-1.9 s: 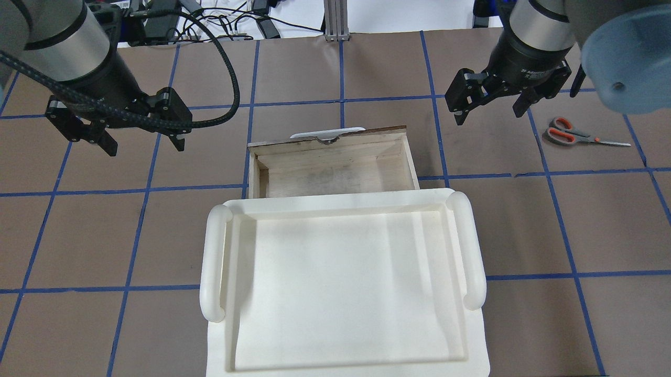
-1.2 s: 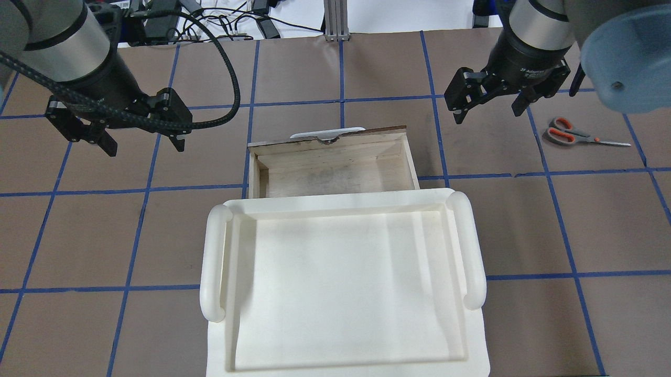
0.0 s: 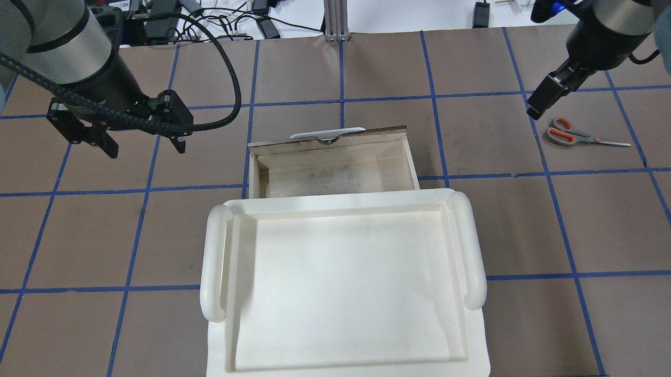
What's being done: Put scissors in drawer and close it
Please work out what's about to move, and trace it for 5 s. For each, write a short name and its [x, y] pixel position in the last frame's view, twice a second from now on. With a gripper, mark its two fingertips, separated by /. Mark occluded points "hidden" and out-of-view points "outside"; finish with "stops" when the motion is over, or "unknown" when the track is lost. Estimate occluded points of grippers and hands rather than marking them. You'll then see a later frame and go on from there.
robot's right gripper: [532, 114]/[568, 88] [584, 115]/[601, 81] [604, 124]/[604, 89] [601, 129]/[601, 95] [590, 141]/[590, 110] [585, 147]/[581, 118] [585, 149]/[581, 121] [585, 149]/[582, 123] [587, 150]/[584, 124] [588, 148]/[586, 130] [595, 141]/[594, 131]

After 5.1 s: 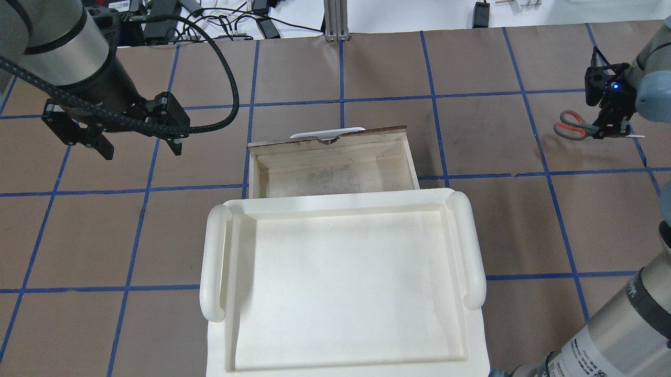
orange and grey scissors: [590, 129] [567, 102] [509, 95] [429, 113] [349, 153] [328, 171] [318, 180] [320, 186] stops
robot's right gripper: [598, 136]/[598, 126] [590, 109]/[589, 98] [510, 97]/[508, 84] [414, 127]/[411, 114] [360, 163]/[357, 150] [338, 183]/[336, 170] [327, 189]/[327, 175] [328, 187]/[335, 149] [362, 144]/[392, 111] [395, 122]/[442, 103] [413, 108]/[465, 96]

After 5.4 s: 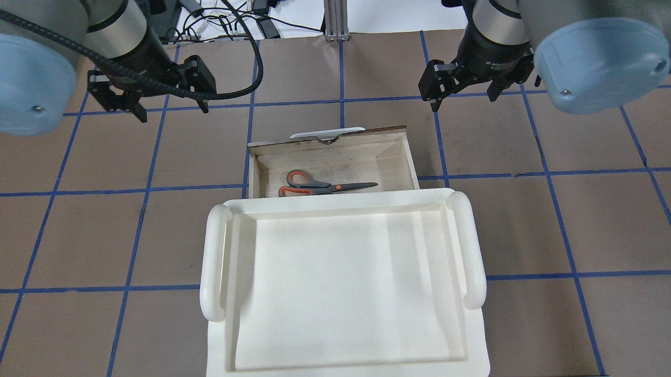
wooden drawer with white handle: [332, 169] [332, 169] [332, 169] [332, 169] [332, 169] [332, 169] [335, 196] [335, 220] hidden hidden hidden
robot's left gripper: [145, 117]/[202, 108] [225, 92]/[272, 81] [276, 88]/[316, 76] [295, 98]/[333, 91] [302, 116]/[339, 112] [310, 135]/[347, 133] [313, 155]/[354, 154] [307, 178]/[349, 178] [301, 200]/[344, 200] [303, 188]/[347, 188] [303, 145]/[349, 143]
robot's right gripper: [436, 106]/[488, 97] [451, 103]/[505, 96] [452, 103]/[505, 96] [451, 103]/[505, 95] [452, 103]/[506, 95] [453, 102]/[506, 94] [454, 102]/[507, 94] [457, 102]/[511, 94] stops

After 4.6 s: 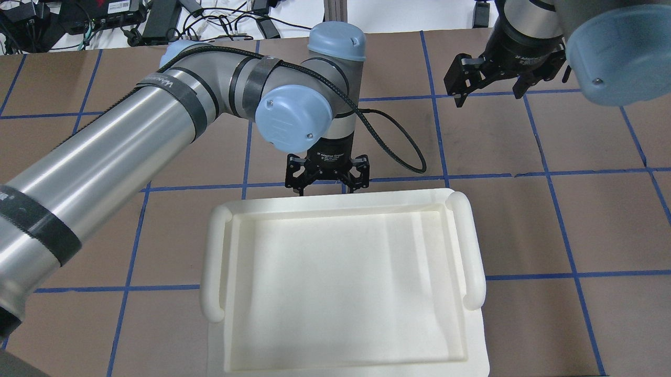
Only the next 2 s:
robot's left gripper: [304, 182]/[348, 181] [299, 141]/[347, 139] [220, 136]/[276, 133] [166, 126]/[222, 120] [157, 125]/[214, 119]

